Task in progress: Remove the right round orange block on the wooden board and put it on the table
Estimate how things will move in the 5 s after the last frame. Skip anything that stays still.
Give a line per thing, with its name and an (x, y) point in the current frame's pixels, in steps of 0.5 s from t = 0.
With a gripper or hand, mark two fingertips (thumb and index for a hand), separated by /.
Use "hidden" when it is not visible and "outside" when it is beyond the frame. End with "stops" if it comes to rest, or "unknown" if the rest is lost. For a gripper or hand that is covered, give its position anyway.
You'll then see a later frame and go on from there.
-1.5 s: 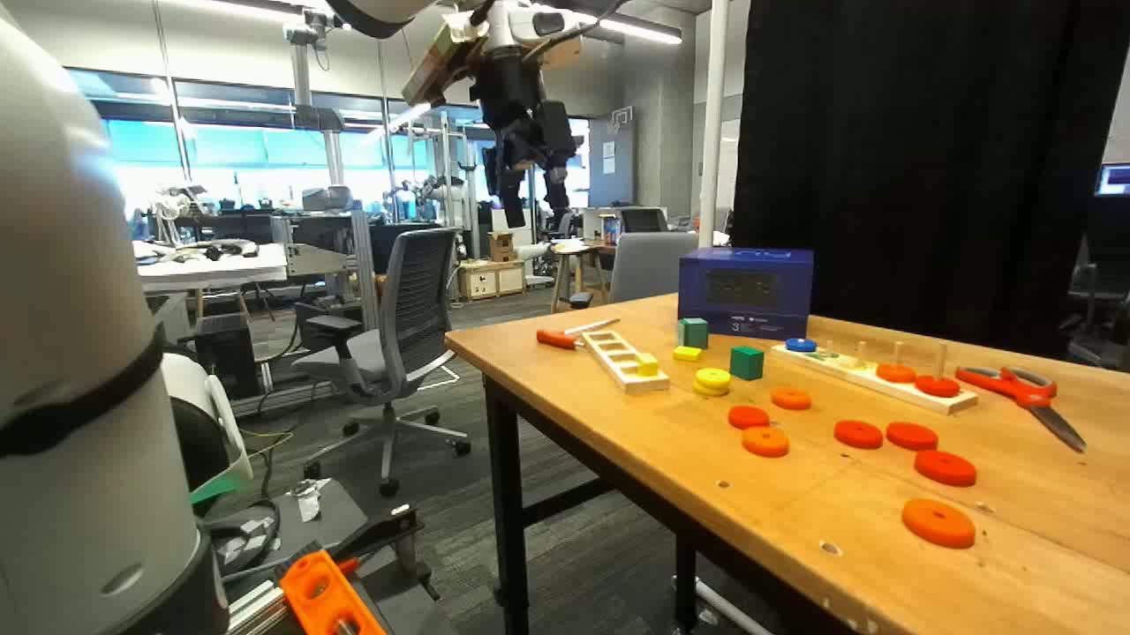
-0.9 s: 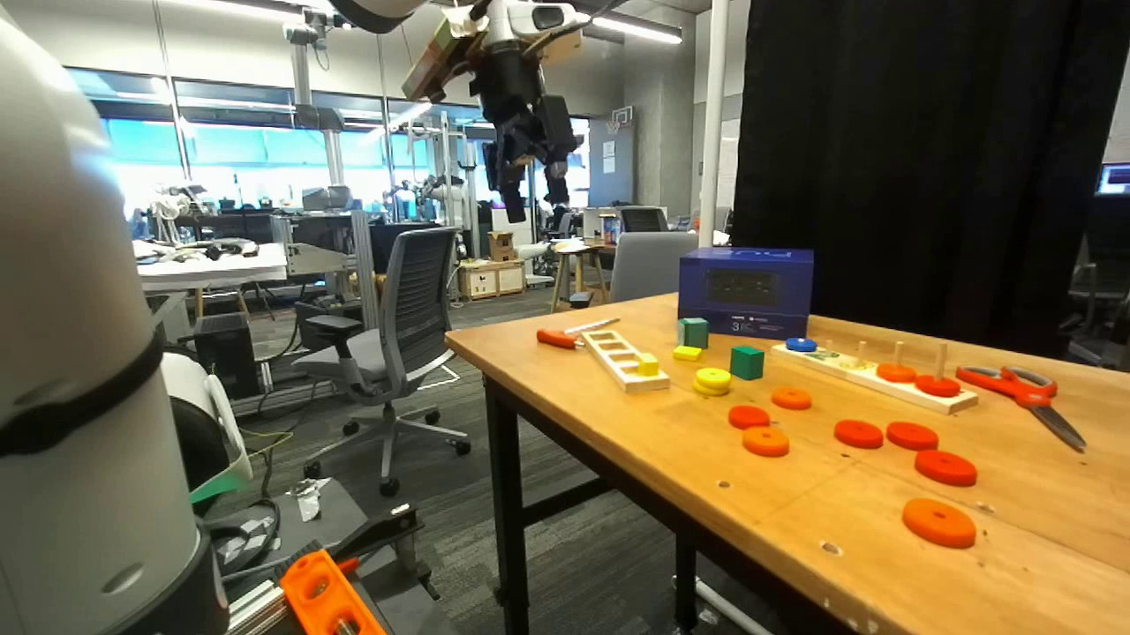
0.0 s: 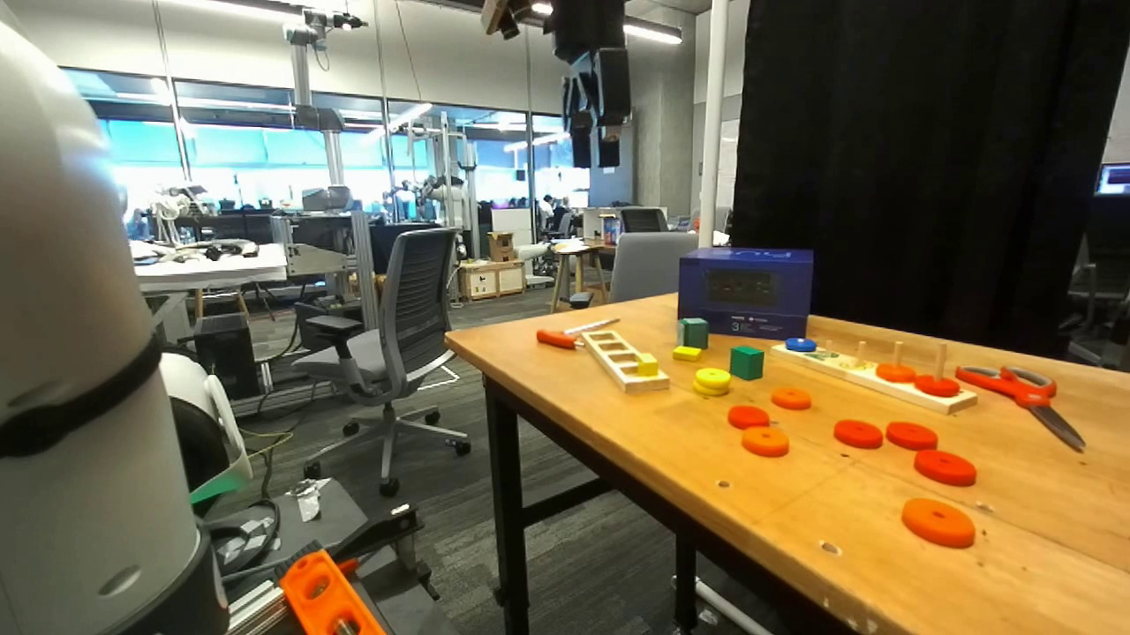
human hand: outside outside outside (138, 305)/(154, 319) (141, 330)/(155, 335) (142, 330)/(164, 340) (143, 330)/(173, 344) (143, 332)/(175, 347) (143, 335)/(178, 350) (144, 330)/(179, 343) (140, 320)/(174, 331)
gripper: (611, 165)/(585, 168) (658, 157)/(652, 151) (718, 229)/(733, 216) (795, 261)/(833, 248) (840, 314)/(900, 303) (894, 340)/(967, 330) (907, 354)/(979, 344) (907, 373)/(979, 364) (908, 386)/(978, 377) (931, 392)/(975, 385) (945, 391)/(974, 385)

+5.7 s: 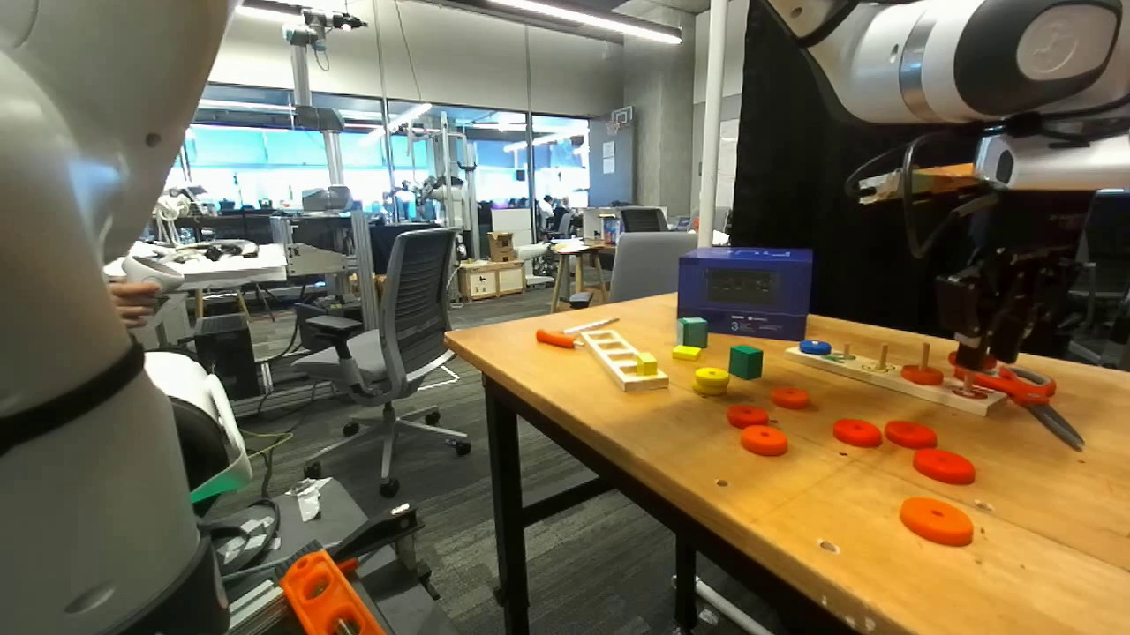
red-orange round block: (971, 360) (1000, 351) (1027, 346) (1031, 424) (1017, 454) (1012, 478) stops
gripper: (971, 369)/(1000, 363) (1005, 309)/(1036, 300) (1027, 343)/(1068, 336) (1026, 438)/(1075, 434) (1004, 469)/(1054, 466) (982, 474)/(1079, 469) (968, 428)/(1077, 411) (812, 265)/(879, 251) (580, 142)/(637, 157) (467, 80)/(507, 115) (446, 98)/(450, 127)

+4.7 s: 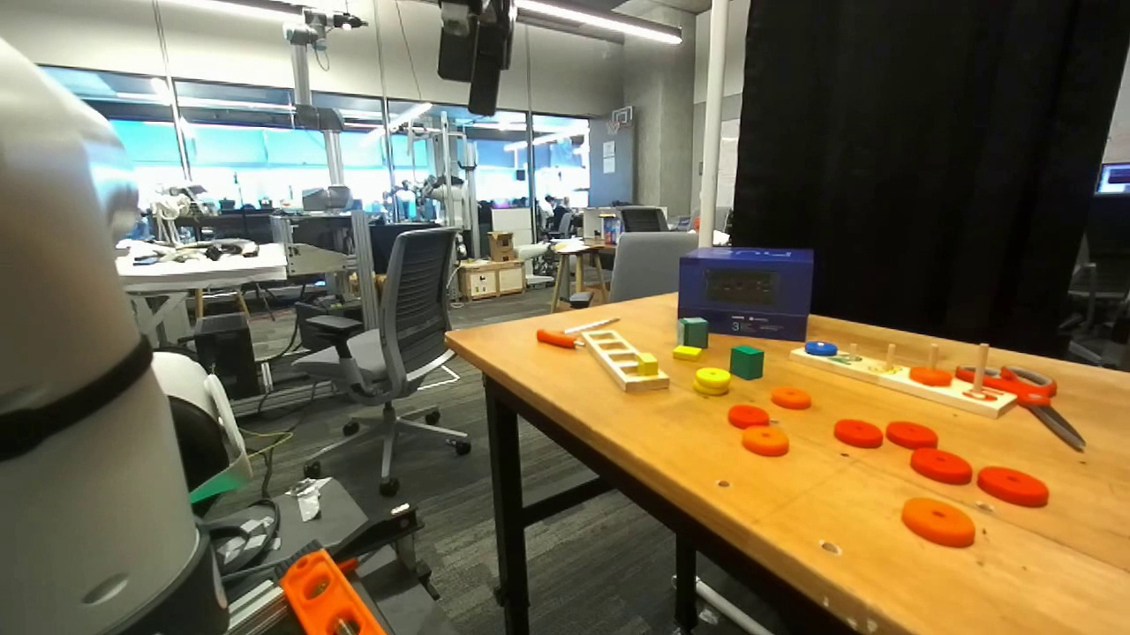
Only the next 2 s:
gripper: (460, 79)/(483, 114) (424, 117)/(412, 141) (442, 54)/(383, 112) (470, 27)/(397, 82) (462, 41)/(392, 89)

